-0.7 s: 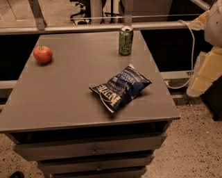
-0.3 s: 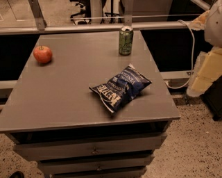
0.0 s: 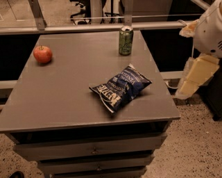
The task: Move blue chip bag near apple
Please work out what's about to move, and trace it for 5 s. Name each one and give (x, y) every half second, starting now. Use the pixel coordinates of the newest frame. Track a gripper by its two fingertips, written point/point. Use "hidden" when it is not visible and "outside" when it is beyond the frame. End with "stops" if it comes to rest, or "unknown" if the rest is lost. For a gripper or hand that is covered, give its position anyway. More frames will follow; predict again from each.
blue chip bag: (121, 88) (121, 88) (121, 88) (120, 87) (118, 84) (116, 82) (115, 80) (110, 75) (99, 64) (89, 55) (82, 52)
robot gripper: (179, 97)/(180, 33) (153, 97)/(159, 47) (135, 95)/(145, 55) (126, 89)/(135, 62) (127, 76)/(129, 70) (125, 73)/(127, 67) (123, 70)/(125, 65) (118, 65)/(120, 60) (106, 56)/(108, 52) (96, 47)/(98, 44) (90, 45)/(91, 42)

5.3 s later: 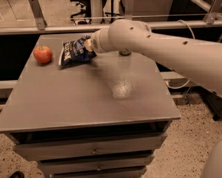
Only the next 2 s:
blue chip bag: (78, 51) (73, 53) (69, 54) (66, 55) (65, 55)
robot gripper: (85, 45)/(87, 42) (81, 48)/(83, 44) (78, 50)/(79, 47) (74, 53)/(77, 47) (72, 56)/(79, 44)

